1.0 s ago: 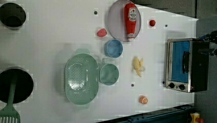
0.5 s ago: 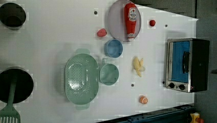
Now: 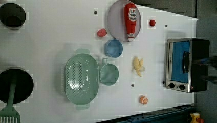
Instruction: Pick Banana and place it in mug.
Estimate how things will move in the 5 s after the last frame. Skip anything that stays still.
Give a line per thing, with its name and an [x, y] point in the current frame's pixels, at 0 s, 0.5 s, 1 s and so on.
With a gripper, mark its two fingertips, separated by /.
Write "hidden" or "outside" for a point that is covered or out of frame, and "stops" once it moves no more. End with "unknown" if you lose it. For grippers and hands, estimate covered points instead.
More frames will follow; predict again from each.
peeled toy banana: [138, 66] [138, 66] [138, 66] [138, 66] [138, 66] [138, 66] [151, 67] [173, 73] [160, 78] [137, 84] [116, 80]
black robot gripper: [193, 62]/[200, 78] [157, 72]/[167, 82] [148, 65]/[159, 70] [142, 61]/[151, 66] [139, 63]/[145, 66] [138, 64]/[142, 66] [151, 65]/[154, 66] [174, 70]/[178, 71] [161, 75]/[164, 77] [137, 81]/[141, 83] [117, 77]/[121, 79]

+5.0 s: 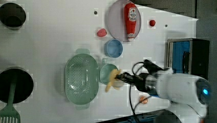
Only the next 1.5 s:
peeled toy banana: [114, 80] [109, 83] [106, 74] [106, 74]
black robot gripper: [115, 76]/[119, 78] [108, 80]/[112, 82] [120, 64]/[132, 74] [145, 63]/[158, 75]

